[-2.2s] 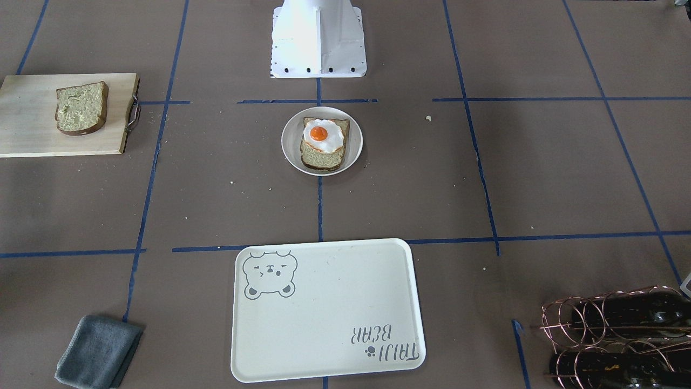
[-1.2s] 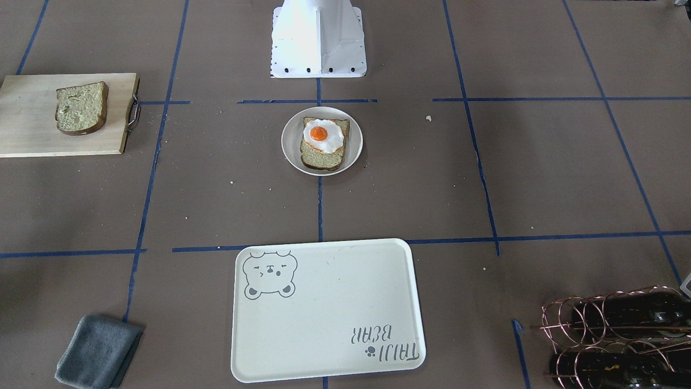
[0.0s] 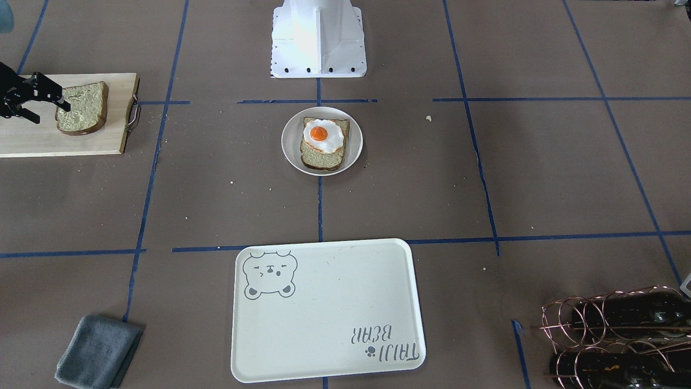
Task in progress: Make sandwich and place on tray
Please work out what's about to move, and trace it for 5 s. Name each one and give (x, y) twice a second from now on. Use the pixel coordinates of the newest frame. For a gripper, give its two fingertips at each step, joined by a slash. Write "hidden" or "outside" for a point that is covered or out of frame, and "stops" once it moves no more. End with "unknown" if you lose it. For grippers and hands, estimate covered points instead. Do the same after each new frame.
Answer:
plain bread slice: (82, 108) (82, 108) (82, 108) (82, 108) (82, 108) (88, 107) (106, 105) (154, 105) (252, 107) (295, 115) (317, 124)
robot's right gripper: (69, 110)/(41, 121) (73, 110)/(48, 119) (72, 109)/(50, 116) (69, 110)/(50, 115) (65, 113)/(58, 114) (70, 112)/(67, 112) (75, 96)/(73, 97) (126, 110)/(124, 111) (232, 109)/(230, 109) (289, 110)/(286, 110) (302, 122)/(300, 122)

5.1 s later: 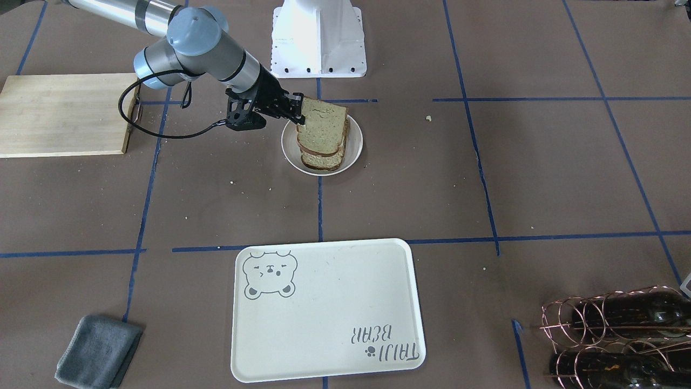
robot's left gripper: outside outside outside outside (679, 159)/(641, 144) (562, 153)/(531, 138) (456, 145)/(425, 137) (403, 143)/(374, 142) (383, 142)/(366, 142) (372, 141)/(360, 140) (366, 139)/(356, 138)
robot's right gripper: (303, 123)/(301, 123) (304, 130)/(301, 130) (305, 131)/(302, 131) (312, 129)/(298, 130) (306, 124)/(277, 128) (273, 136)/(242, 142) (214, 151)/(182, 159) (158, 153)/(125, 163) (117, 156)/(80, 169) (84, 157)/(41, 173) (79, 157)/(36, 173)

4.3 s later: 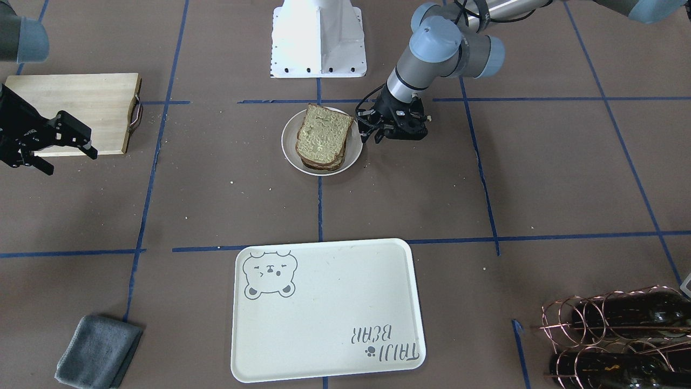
plain bread slice: (324, 135) (324, 135) (324, 135) (324, 135) (323, 135) (321, 141) (320, 162) (320, 184) (320, 223) (320, 262) (321, 291)
round white plate: (322, 140) (322, 140) (322, 140) (322, 140) (321, 140) (320, 146) (319, 166) (318, 189) (319, 228) (320, 266) (321, 295)
bread slice with fried egg: (324, 144) (324, 144) (324, 144) (324, 144) (323, 143) (321, 149) (319, 168) (318, 190) (318, 228) (319, 267) (320, 295)
robot's left gripper: (377, 141)/(363, 140) (368, 140)/(356, 139) (365, 139)/(356, 138) (361, 139)/(354, 138) (358, 140)/(354, 140) (354, 140)/(352, 140) (354, 145)/(352, 146) (348, 167)/(347, 167) (352, 223)/(351, 224) (349, 253)/(348, 255) (345, 263)/(344, 264)
robot's right gripper: (97, 157)/(57, 171) (80, 157)/(36, 173) (79, 157)/(36, 173) (79, 156)/(35, 172) (78, 156)/(35, 172) (79, 156)/(36, 172) (79, 156)/(36, 172) (78, 155)/(35, 171) (77, 153)/(34, 169) stops

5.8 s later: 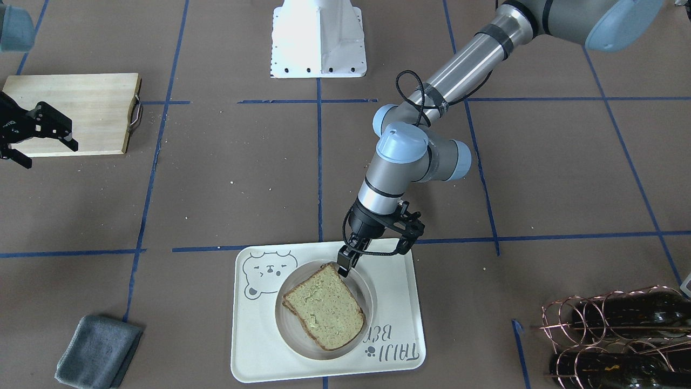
robot's left gripper: (350, 270)/(347, 273) (351, 266)/(344, 273) (385, 242)/(378, 247) (468, 197)/(456, 198) (617, 172)/(599, 168) outside outside outside outside stops
robot's right gripper: (76, 149)/(33, 165) (75, 149)/(32, 164) (74, 148)/(30, 164) (61, 147)/(18, 162) (18, 145)/outside outside outside outside outside outside outside

